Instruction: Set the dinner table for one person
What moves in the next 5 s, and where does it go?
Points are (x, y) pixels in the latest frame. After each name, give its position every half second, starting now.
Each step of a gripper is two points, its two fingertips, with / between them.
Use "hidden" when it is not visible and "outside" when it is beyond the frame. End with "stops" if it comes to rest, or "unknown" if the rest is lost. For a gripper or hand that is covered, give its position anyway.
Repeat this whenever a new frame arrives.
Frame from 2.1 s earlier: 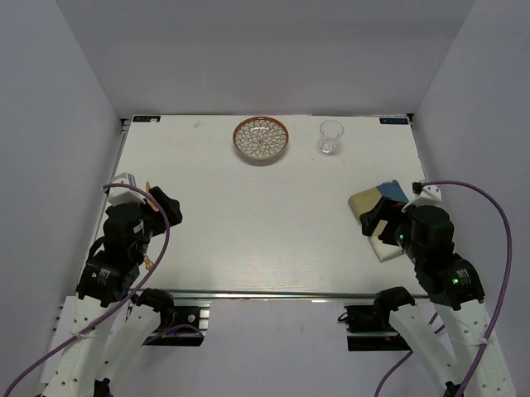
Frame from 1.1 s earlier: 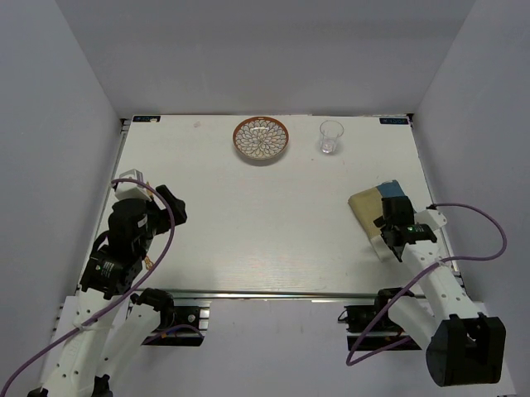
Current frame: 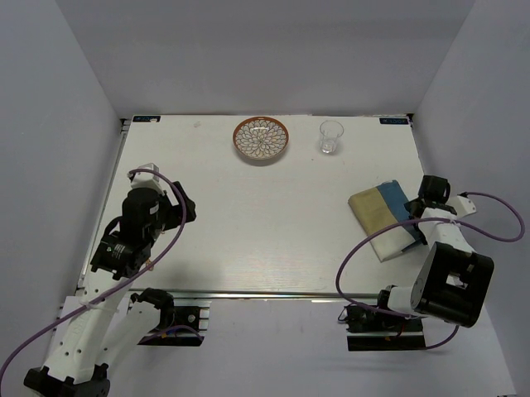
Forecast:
blue and tan checked placemat: (386, 220) (379, 215) (356, 202) (322, 210) (306, 236) (306, 236) (305, 235) (305, 235) (306, 235) (306, 235) (301, 223)
robot's left gripper: (165, 210)/(193, 203) (165, 209)/(193, 203) (165, 209)/(193, 202) (162, 210)/(190, 202) (199, 228)/(221, 219) (221, 248)/(239, 236) (233, 249)/(251, 238) (247, 241)/(253, 238) (252, 241)/(252, 241) (253, 243)/(253, 243) (256, 226)/(256, 226)
robot's right gripper: (417, 214)/(428, 237) (419, 222)/(419, 222) (369, 185)/(369, 185) (309, 222)/(309, 222) (307, 250)/(320, 240) (313, 257)/(330, 262) (310, 257)/(321, 260) (305, 258)/(315, 260) (299, 258)/(310, 261) (302, 261)/(308, 262) (294, 241)/(294, 241)

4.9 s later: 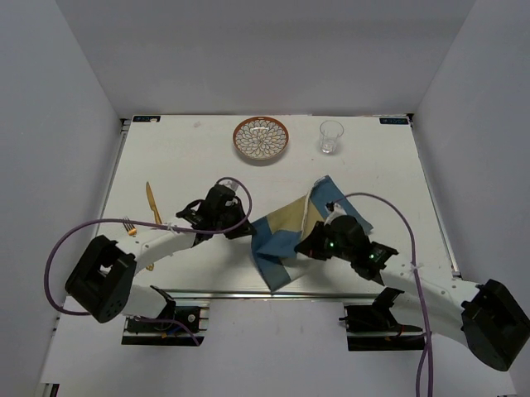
blue and tan checked placemat: (306, 232) (270, 169) (269, 180) (265, 224) (267, 219) (270, 215) (272, 212) (272, 212) (272, 215) (272, 218) (272, 220)
robot's left gripper: (255, 230)/(255, 230) (214, 132)/(214, 132) (188, 187)/(188, 187) (189, 237)/(209, 220) (214, 239)/(238, 229) (223, 223)/(247, 216) (223, 224)/(247, 216) (224, 226)/(247, 216) (221, 233)/(244, 222) (218, 235)/(242, 224) (219, 228)/(244, 218)
robot's right gripper: (295, 247)/(295, 247) (338, 162)/(338, 162) (353, 183)/(353, 183) (329, 213)/(352, 217) (298, 225)/(320, 226) (307, 215)/(330, 221) (310, 214)/(334, 221) (311, 215)/(334, 222) (312, 214)/(334, 222) (316, 221)/(339, 228) (315, 223)/(338, 231)

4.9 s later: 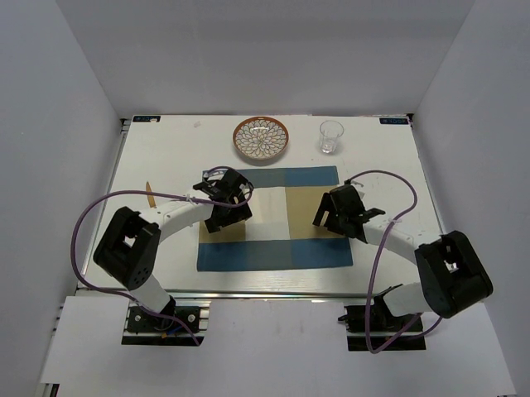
patterned plate with brown rim: (261, 138) (261, 138) (261, 138) (261, 138) (261, 138) (262, 138) (263, 137) (252, 129) (258, 179) (268, 198) (274, 208)
robot's left gripper: (220, 228)/(244, 218) (218, 221)/(243, 210) (216, 217)/(241, 206) (223, 208)/(246, 196) (232, 163)/(251, 148) (232, 154)/(248, 141) (243, 144)/(243, 144) (230, 147)/(230, 147) (234, 178)/(234, 178) (245, 201)/(245, 201) (251, 213)/(251, 213)
robot's right gripper: (316, 221)/(338, 229) (315, 224)/(337, 233) (317, 214)/(340, 221) (317, 210)/(339, 209) (327, 229)/(348, 228) (319, 249)/(335, 244) (318, 250)/(334, 245) (321, 251)/(337, 247) (327, 255)/(343, 253) (331, 252)/(348, 251) (332, 255)/(349, 253)

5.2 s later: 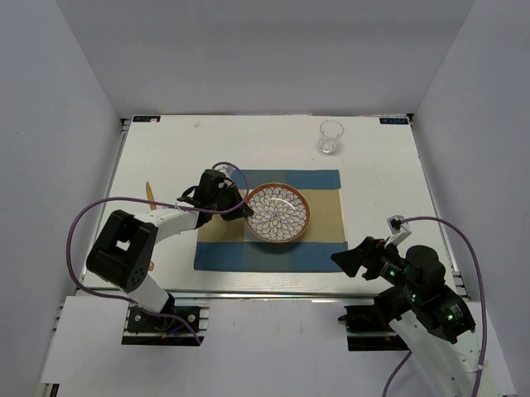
clear drinking glass: (330, 136) (330, 136) (330, 136) (330, 136) hidden (330, 136) (331, 136) (333, 134) (334, 143) (332, 182) (328, 179)
robot's left gripper: (252, 212)/(252, 212) (248, 215)/(261, 210) (225, 211)/(246, 201) (191, 210)/(218, 202) (189, 222)/(216, 217) (193, 220)/(220, 217) (194, 221)/(221, 218) (194, 220)/(221, 218) (191, 219)/(218, 215) (186, 216)/(213, 212) (185, 216)/(212, 212)
robot's right gripper: (332, 255)/(349, 254) (332, 256)/(349, 254) (326, 245)/(344, 245) (314, 182)/(339, 184) (319, 142)/(344, 139) (313, 134)/(331, 126) (315, 130)/(328, 124) (323, 133)/(323, 133) (321, 131)/(322, 131) (320, 176)/(320, 175) (317, 175)/(317, 175)

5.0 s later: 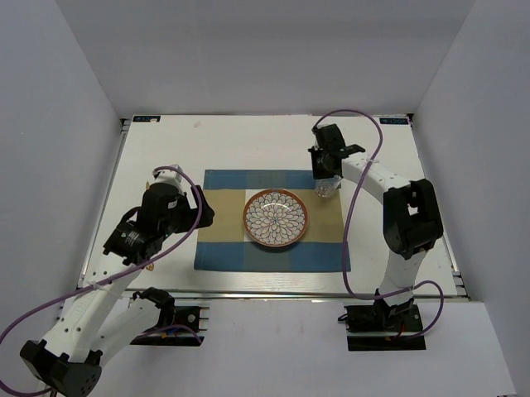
gold knife: (155, 208) (155, 208) (155, 208) (155, 208) (155, 208) (155, 208) (154, 207) (158, 205) (170, 181) (222, 186) (287, 210)
robot's left gripper: (185, 216)/(212, 211) (185, 217)/(213, 212) (180, 221)/(208, 214) (159, 235)/(181, 219) (151, 218)/(172, 203) (153, 227)/(170, 215) (156, 226)/(164, 220) (162, 222)/(163, 221) (174, 199)/(175, 198) (230, 203)/(232, 202) (288, 230)/(290, 230)
robot's right gripper: (317, 175)/(318, 175) (313, 172)/(315, 171) (296, 157)/(320, 153) (300, 216)/(320, 212) (289, 230)/(304, 225) (288, 230)/(301, 224) (289, 229)/(302, 222) (293, 226)/(306, 219) (299, 225)/(315, 219) (318, 202)/(340, 202) (338, 198)/(364, 201)

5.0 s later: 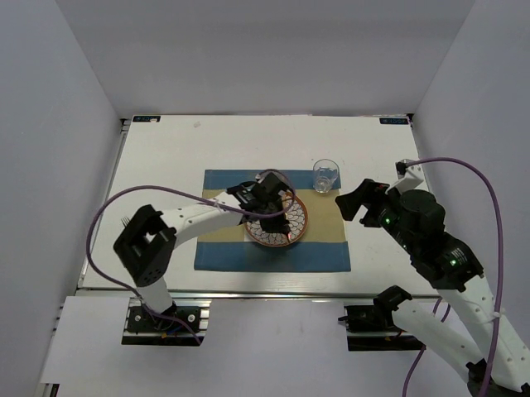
gold knife: (284, 209) (320, 216) (332, 223) (335, 229) stops
robot's left gripper: (286, 229)/(288, 229) (323, 234)/(325, 234) (336, 241)/(338, 241) (337, 247)/(339, 247) (338, 250)/(339, 249) (338, 250)/(339, 249) (334, 251)/(343, 249) (327, 248)/(344, 245) (233, 182)/(256, 165) (140, 240)/(155, 218) (141, 256)/(153, 235)
robot's right gripper: (337, 198)/(362, 200) (351, 201)/(378, 204) (360, 203)/(387, 206) (362, 206)/(390, 209) (361, 210)/(388, 212) (360, 211)/(387, 213) (359, 210)/(386, 212) (358, 211)/(384, 212) (353, 211)/(379, 210) (321, 232)/(341, 227) (304, 239)/(319, 231)

